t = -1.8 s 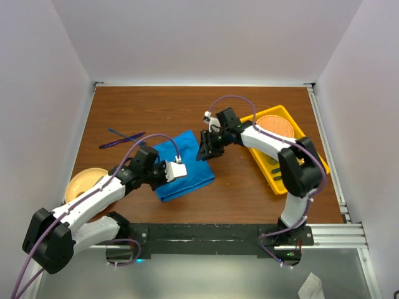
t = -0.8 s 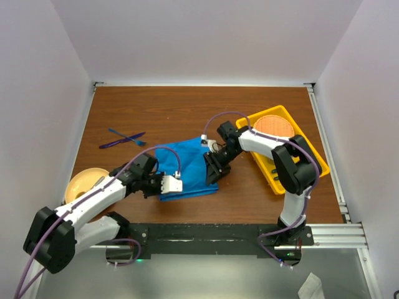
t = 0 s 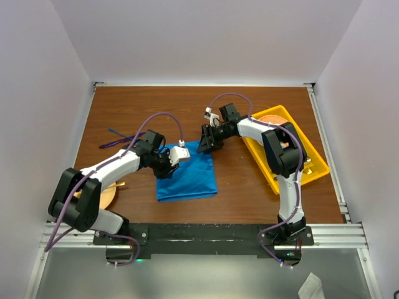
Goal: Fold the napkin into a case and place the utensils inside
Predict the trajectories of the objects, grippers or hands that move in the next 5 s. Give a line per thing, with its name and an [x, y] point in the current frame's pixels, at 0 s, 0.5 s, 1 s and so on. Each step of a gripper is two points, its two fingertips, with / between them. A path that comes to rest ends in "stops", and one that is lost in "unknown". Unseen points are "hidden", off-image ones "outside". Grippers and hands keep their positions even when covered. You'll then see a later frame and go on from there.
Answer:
blue cloth napkin: [186, 173] [186, 178] [186, 178] [186, 178] [187, 178] [187, 179] [188, 179] [190, 179] [192, 173] [191, 177] [191, 179]
robot's left gripper: [170, 172]/[171, 177] [165, 152]/[169, 157] [164, 143]/[169, 146] [168, 144]/[170, 146] [170, 145]/[170, 145] [170, 145]/[170, 145] [170, 147]/[172, 148] [171, 151]/[171, 151] [170, 146]/[170, 146] [168, 150]/[168, 150] [161, 150]/[165, 153]
robot's right gripper: [197, 153]/[203, 153] [204, 148]/[211, 148] [212, 147]/[221, 147] [213, 148]/[213, 148] [210, 141]/[216, 141] [212, 151]/[220, 152] [211, 153]/[215, 154] [213, 153]/[213, 153] [212, 145]/[212, 145] [212, 150]/[212, 150] [206, 159]/[206, 159]

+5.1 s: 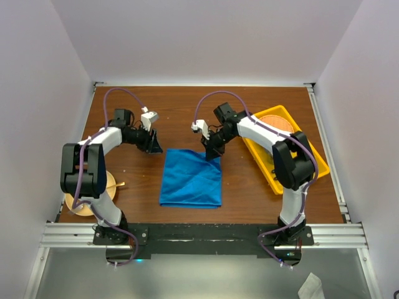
blue cloth napkin: [191, 179] [191, 179] [191, 179] [192, 179] [193, 179] [193, 179] [191, 184] [190, 190] [189, 197] [188, 199] [186, 190]
robot's left gripper: [158, 148]/[163, 151] [158, 146]/[163, 148] [158, 146]/[163, 148] [159, 147]/[163, 149] [167, 149]/[171, 151] [171, 151]/[171, 151] [169, 157]/[169, 157] [168, 174]/[168, 175] [159, 167]/[161, 173] [160, 173]/[162, 180] [160, 172]/[162, 178]
robot's right gripper: [206, 160]/[206, 160] [214, 158]/[217, 152] [220, 156]/[226, 154] [214, 154]/[219, 156] [215, 154]/[215, 154] [215, 152]/[215, 152] [213, 159]/[213, 159] [212, 175]/[212, 175] [214, 195]/[214, 195] [214, 202]/[214, 202] [203, 188]/[203, 188]

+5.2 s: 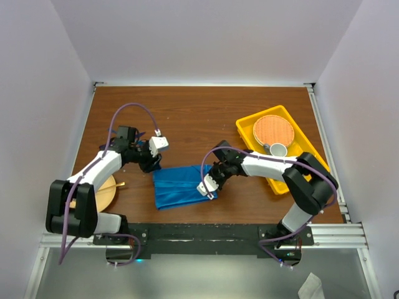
robot's left gripper: [158, 161]/[161, 168] [165, 170]/[165, 178] [167, 183]/[167, 188] [169, 189]/[169, 189] [169, 189]/[169, 189] [172, 178]/[173, 183] [176, 177]/[176, 184] [177, 179]/[177, 185] [177, 183]/[177, 183] [181, 186]/[181, 186] [182, 185]/[182, 192]
robot's right gripper: [206, 181]/[206, 181] [208, 179]/[208, 179] [209, 180]/[208, 178] [211, 182]/[206, 175] [216, 185]/[206, 170] [214, 174]/[213, 169] [216, 189]/[215, 188] [213, 197]/[212, 196] stops

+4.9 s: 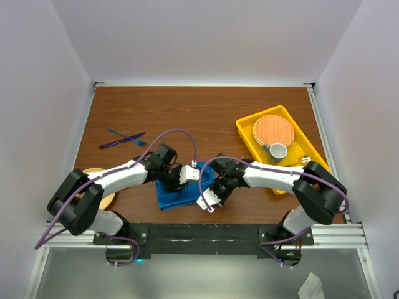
blue cloth napkin: [186, 186] [188, 184] [188, 183] [188, 183] [188, 182] [189, 181] [190, 180] [191, 178] stops
robot's left gripper: [182, 185]/[182, 191] [183, 185]/[183, 187] [183, 183]/[183, 183] [183, 182]/[183, 184] [183, 181]/[183, 185] [182, 178]/[182, 178] [182, 174]/[182, 174] [185, 172]/[185, 172] [188, 169]/[188, 169] stops
robot's right gripper: [211, 200]/[210, 198] [211, 199]/[211, 199] [211, 199]/[211, 199] [210, 199]/[210, 199] [210, 199]/[210, 199] [211, 199]/[211, 199] [211, 200]/[211, 200] [211, 200]/[211, 200] [212, 200]/[212, 200] [213, 201]/[210, 199] [217, 176]/[214, 169]

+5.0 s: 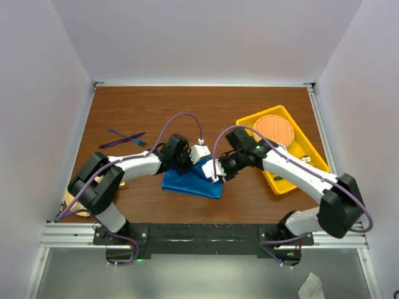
robot's left gripper: [190, 168]/[190, 168] [186, 165]/[186, 165] [185, 165]/[185, 165] [185, 165]/[185, 165] [185, 165]/[185, 165] [185, 165]/[185, 165] [185, 165]/[185, 165] [185, 166]/[187, 168] [182, 163]/[186, 169] [178, 165]/[181, 169] [186, 153]/[189, 156]
robot's right gripper: [215, 180]/[211, 172] [219, 163]/[220, 159] [219, 156]/[223, 153] [214, 161]/[224, 165] [210, 156]/[220, 164] [211, 154]/[214, 158] [218, 154]/[218, 154] [219, 157]/[219, 157] stops

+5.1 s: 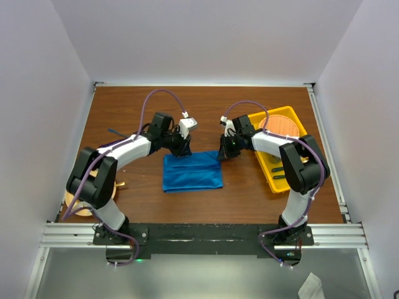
robot's left gripper: [190, 152]/[191, 154] [193, 162]/[193, 162] [193, 163]/[193, 163] [193, 163]/[193, 163] [193, 163]/[193, 163] [193, 163]/[193, 163] [193, 163]/[193, 163] [193, 163]/[193, 163] [187, 160]/[189, 162] [177, 156]/[179, 157] [189, 140]/[194, 142]
robot's right gripper: [218, 159]/[218, 159] [216, 157]/[218, 157] [213, 147]/[219, 147] [213, 153]/[217, 153] [214, 151]/[220, 151] [214, 149]/[218, 150] [215, 152]/[215, 153] [217, 156]/[217, 156] [217, 158]/[217, 158] [217, 156]/[217, 156] [216, 154]/[216, 154]

